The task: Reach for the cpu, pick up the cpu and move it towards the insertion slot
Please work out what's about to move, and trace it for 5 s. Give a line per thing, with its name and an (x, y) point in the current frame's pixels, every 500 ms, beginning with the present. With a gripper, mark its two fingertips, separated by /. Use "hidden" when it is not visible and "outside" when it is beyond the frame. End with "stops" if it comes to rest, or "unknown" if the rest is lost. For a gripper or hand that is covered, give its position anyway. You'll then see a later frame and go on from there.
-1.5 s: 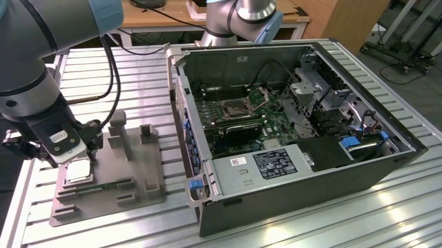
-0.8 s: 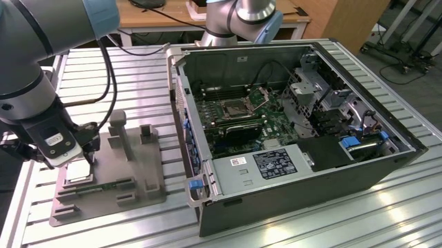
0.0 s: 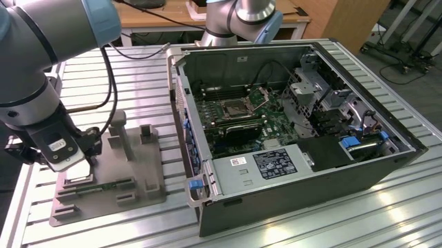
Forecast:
gripper: (110, 186)/(78, 191) (111, 188)/(79, 193) (113, 189)/(79, 195) (113, 191)/(80, 196) (113, 192)/(82, 197) (112, 192)/(83, 197) (110, 193)/(85, 197) stops

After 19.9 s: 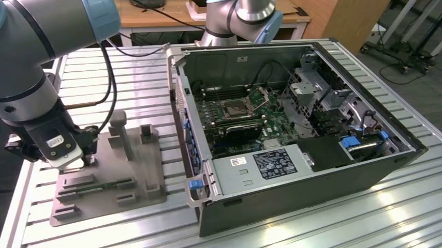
silver square CPU: (71, 160) (71, 159) (71, 159) (71, 159) (70, 158) (69, 157) (68, 156) (68, 155) stops

